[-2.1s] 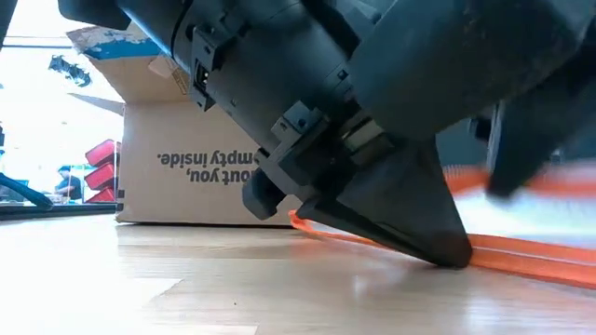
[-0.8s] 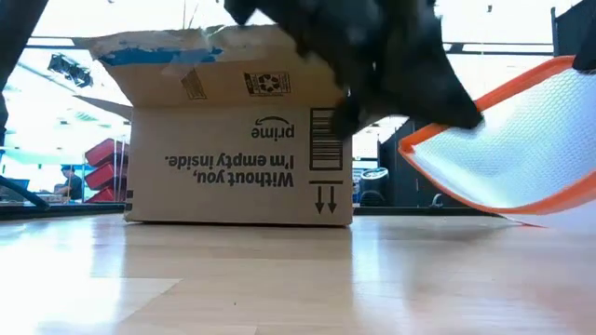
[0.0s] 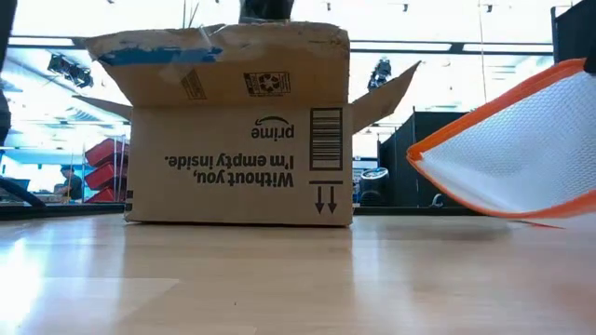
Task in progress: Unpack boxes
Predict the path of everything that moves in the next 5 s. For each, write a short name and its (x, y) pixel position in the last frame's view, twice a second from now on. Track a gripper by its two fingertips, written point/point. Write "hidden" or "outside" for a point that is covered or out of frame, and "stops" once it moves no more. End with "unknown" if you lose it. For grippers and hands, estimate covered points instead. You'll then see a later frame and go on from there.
mesh pouch with orange zipper: (534, 152) (529, 152) (529, 155) (529, 159) (530, 163) (532, 164) (534, 166) (534, 167) (525, 161) (518, 153) (516, 150)
black power adapter with cord: hidden hidden hidden hidden hidden hidden (291, 13) (291, 10) hidden hidden (400, 23)
robot's left gripper: (296, 52)/(297, 51) (255, 144)/(266, 143) (234, 171)/(257, 171) (242, 183)/(266, 184) (235, 190)/(257, 192) (247, 212)/(256, 213) (281, 175)/(281, 175) (303, 79)/(303, 79) outside outside outside
robot's right gripper: outside (576, 71)/(576, 71) (581, 80)/(581, 80) (583, 78)/(583, 78) (576, 80)/(576, 80) (581, 84)/(581, 84) outside outside outside outside outside

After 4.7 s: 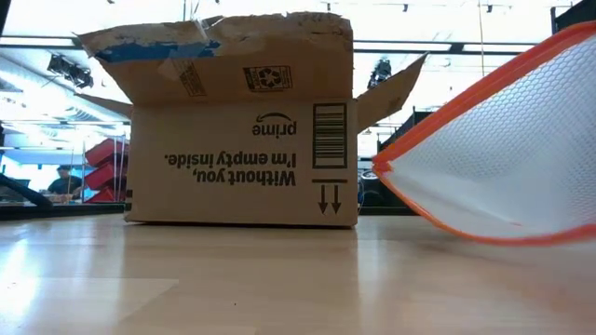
mesh pouch with orange zipper: (516, 149) (517, 151) (517, 151) (525, 165) (523, 167) (523, 167) (528, 167) (529, 165) (530, 164) (531, 161) (532, 158)
black power adapter with cord: hidden (400, 23) (438, 74) (484, 154) (508, 221) (508, 221) (573, 228) (580, 228) (580, 226) (572, 223) (572, 224)
coiled black audio cable: hidden (419, 9) (535, 154) (490, 261) (481, 284) (481, 284) hidden hidden hidden (557, 205) (538, 239)
robot's left gripper: outside outside outside outside (427, 134)/(413, 130) (399, 221)/(400, 221) (594, 74)/(594, 73) (555, 193)/(555, 193) outside (571, 173)/(571, 173) (576, 235)/(576, 235)

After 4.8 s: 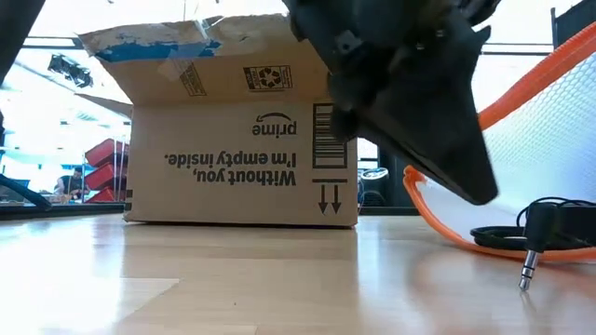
cardboard box: (244, 135) (244, 135) (244, 135) (244, 135) (244, 135) (244, 135) (244, 135) (238, 135) (232, 140) stops
mesh pouch with orange zipper: (531, 157) (533, 159) (535, 160) (544, 161) (542, 157) (531, 153) (522, 145) (521, 140) (518, 138) (521, 136) (527, 136)
black power adapter with cord: (571, 224) (573, 224) (575, 223) (589, 221) (573, 221) (545, 220) (529, 219) stops
coiled black audio cable: (540, 241) (536, 236) (532, 231) (534, 222) (510, 215) (474, 207) (457, 200) (446, 207) (437, 217) stops
robot's left gripper: (574, 206)/(574, 206) outside outside (549, 195)/(549, 195) (535, 182)/(535, 182) (538, 172)/(538, 172) (494, 112)/(494, 112) (432, 133)/(432, 133) (442, 218)/(442, 218) (499, 215)/(499, 215) (461, 214)/(462, 214)

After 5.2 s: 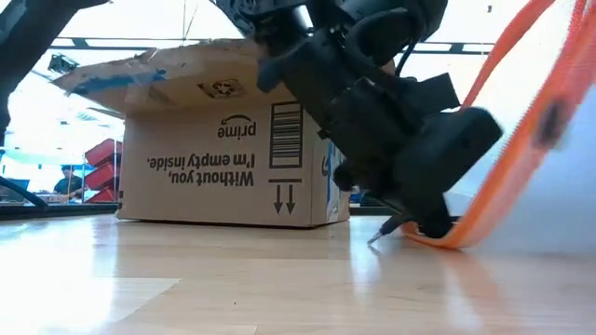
cardboard box: (232, 142) (232, 147) (232, 139) (232, 138) (232, 138) (236, 139) (242, 140) (244, 140) stops
mesh pouch with orange zipper: (529, 137) (545, 144) (542, 145) (540, 138) (522, 138) (516, 144) (520, 148) (531, 145) (536, 144) (539, 143) (542, 143)
black power adapter with cord: (526, 219) (551, 223) (551, 223) (551, 223) (536, 221) (527, 219) (525, 219) (538, 219) stops
coiled black audio cable: (438, 221) (489, 214) (477, 226) (469, 228) (437, 222) (425, 220) (428, 220) (440, 220) (446, 220) (450, 219) (453, 219)
robot's left gripper: (455, 239)/(455, 239) outside (404, 61)/(405, 61) (287, 65)/(285, 64) (236, 151)/(237, 149) (214, 198)/(231, 203) (242, 222)/(253, 226) (266, 181)/(266, 181) (251, 166)/(251, 166) (252, 196)/(250, 202) (250, 230)/(249, 239)
robot's right gripper: outside outside outside (584, 36)/(584, 36) (513, 70)/(513, 70) (504, 88)/(504, 88) (505, 88)/(505, 88) (546, 83)/(546, 83) (551, 75)/(551, 75) (563, 71)/(563, 71) (567, 65)/(567, 65)

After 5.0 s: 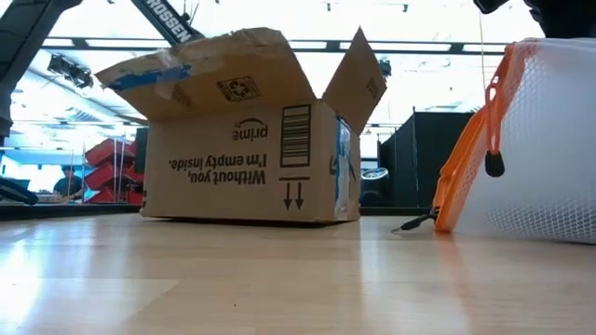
cardboard box: (249, 140) (244, 139) (276, 145) (276, 145) (276, 149) (277, 166) (278, 160) (278, 148) (277, 161) (266, 154) (249, 138)
mesh pouch with orange zipper: (542, 143) (543, 143) (540, 145) (535, 141) (526, 135) (519, 136) stops
black power adapter with cord: (540, 218) (540, 218) (540, 218) (532, 219) (515, 221) (505, 221) stops
coiled black audio cable: (453, 219) (456, 219) (456, 219) (440, 218) (413, 218) (419, 225) stops
white wrapped packet: hidden hidden hidden hidden (333, 21) (461, 110) (523, 193) stops
robot's left gripper: (250, 230)/(249, 239) (249, 217)/(249, 217) (269, 143)/(269, 143) (291, 51)/(291, 51) outside (459, 79)/(459, 78) (506, 62)/(526, 9) outside (270, 127)/(265, 116) (252, 182)/(252, 184) (263, 176)/(263, 177)
robot's right gripper: (567, 65)/(567, 65) (577, 68)/(577, 68) (558, 71)/(558, 71) (557, 54)/(557, 54) (575, 1)/(575, 1) (568, 0)/(568, 0) (557, 3)/(557, 3) (559, 2)/(559, 2) outside (557, 3)/(557, 3) (568, 20)/(568, 20)

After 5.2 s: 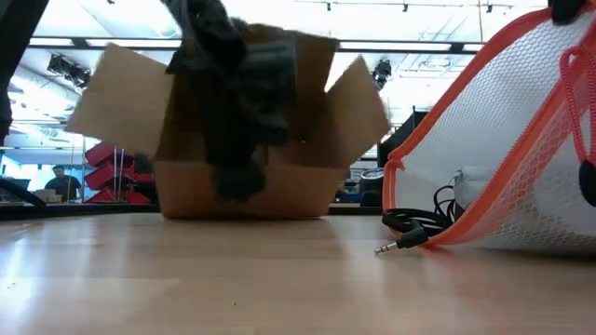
cardboard box: (242, 132) (247, 122) (257, 126) (255, 119) (245, 120) (241, 123) (246, 124) (240, 125) (229, 124) (242, 119) (242, 119)
mesh pouch with orange zipper: (517, 140) (517, 140) (517, 139) (517, 139) (517, 138) (516, 137) (516, 135) (523, 140) (531, 147) stops
black power adapter with cord: (505, 221) (505, 221) (505, 221) (505, 221) (505, 221) (505, 221) (505, 221) (516, 221) (533, 221) (542, 222) (544, 222)
coiled black audio cable: (422, 226) (422, 226) (422, 226) (422, 226) (420, 227) (419, 228) (419, 229) (437, 232) (466, 237) (485, 241) (488, 242)
white wrapped packet: (523, 191) (523, 191) (523, 191) (523, 191) (523, 191) (523, 192) (524, 193) (543, 192) (571, 190) (583, 188) (585, 186)
flat blue box: hidden (210, 195) hidden hidden hidden (207, 207) (211, 202) (209, 202) stops
white USB charger: hidden (266, 193) hidden (271, 193) (265, 193) (264, 197) (267, 196) (262, 197) (256, 202) (267, 204) (267, 204)
robot's left gripper: (240, 201)/(241, 204) (242, 197)/(246, 212) (260, 185)/(267, 195) (238, 208)/(243, 217) (236, 195)/(239, 200) (234, 201)/(238, 208) (234, 203)/(243, 209) (230, 206)/(245, 206) (220, 220)/(228, 219) (248, 187)/(254, 186) (241, 212)/(245, 212)
robot's right gripper: (570, 17)/(570, 17) (570, 17)/(570, 17) (569, 16)/(569, 16) (568, 15)/(568, 15) (569, 12)/(569, 12) (574, 5)/(574, 5) outside outside outside outside outside

